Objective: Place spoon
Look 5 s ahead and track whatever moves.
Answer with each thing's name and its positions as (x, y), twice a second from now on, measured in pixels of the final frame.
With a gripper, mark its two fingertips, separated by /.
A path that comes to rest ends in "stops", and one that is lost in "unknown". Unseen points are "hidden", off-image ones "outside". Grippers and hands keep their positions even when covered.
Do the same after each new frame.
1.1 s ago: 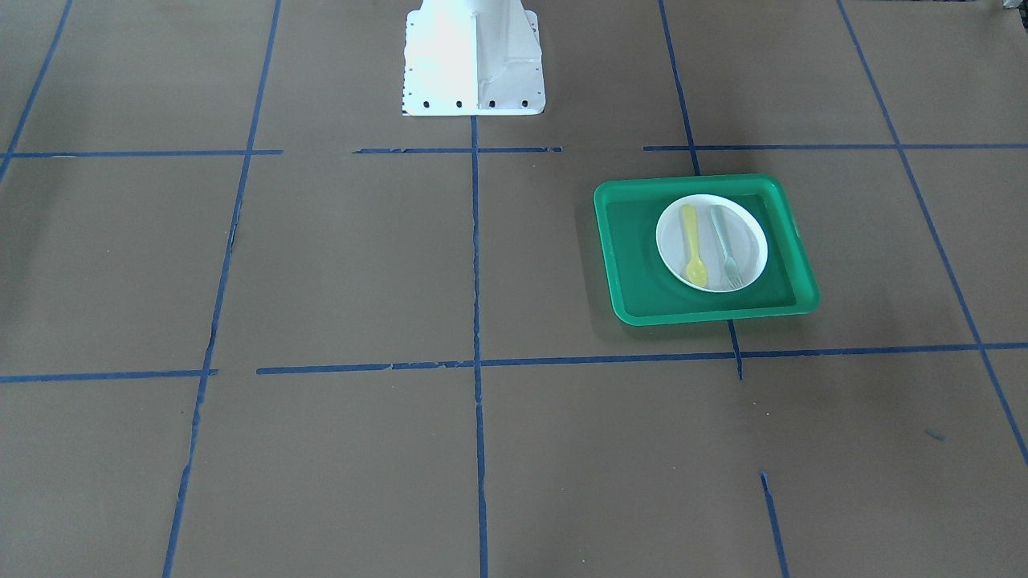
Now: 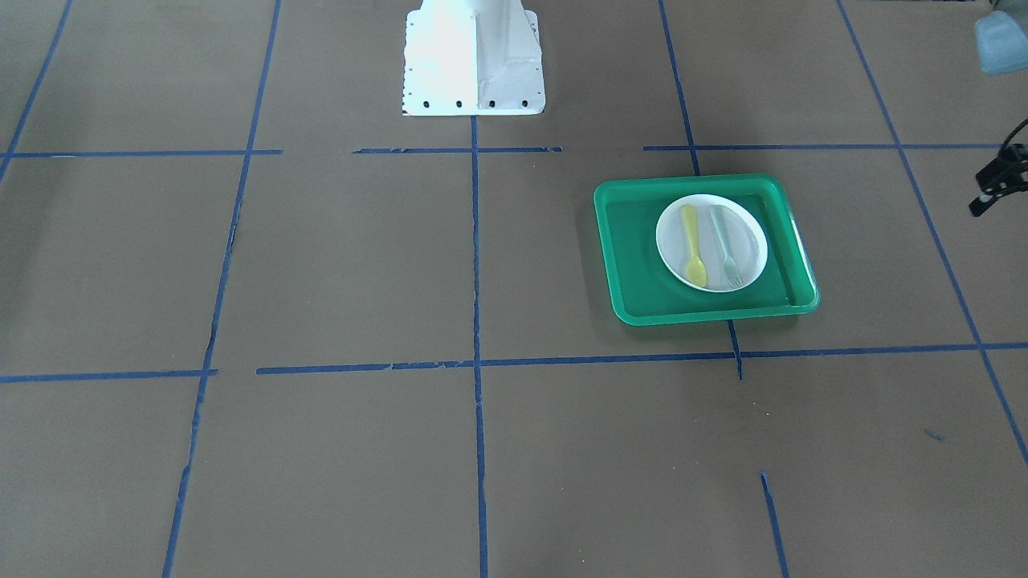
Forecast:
yellow plastic spoon: (694, 249) (694, 249) (694, 249) (694, 249) (694, 249) (692, 250) (676, 255) (660, 260) (647, 264) (642, 265) (638, 267)
robot's left gripper: outside/(974, 219) (863, 266)/(804, 262) (769, 264)/(716, 261) (721, 259)/(686, 256) (708, 255)/(679, 251) (700, 255)/(686, 254) (700, 252)/(690, 251) (681, 255)/(672, 255) (645, 265)/(634, 266) (668, 261)/(618, 263) (788, 248)/(724, 246)

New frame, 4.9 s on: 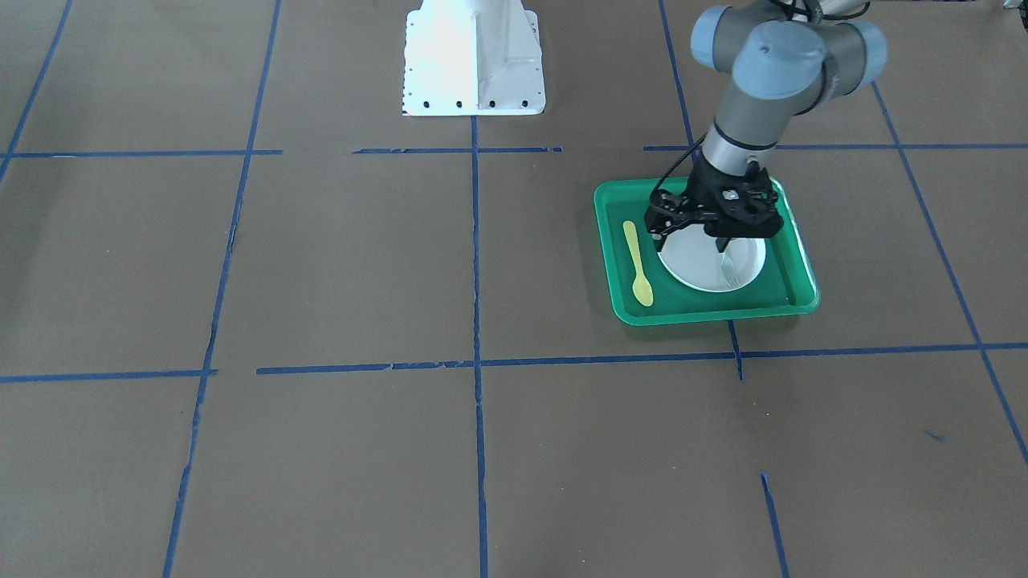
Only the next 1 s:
robot's left gripper: (729, 254)/(669, 253) (994, 223)/(917, 218) outside

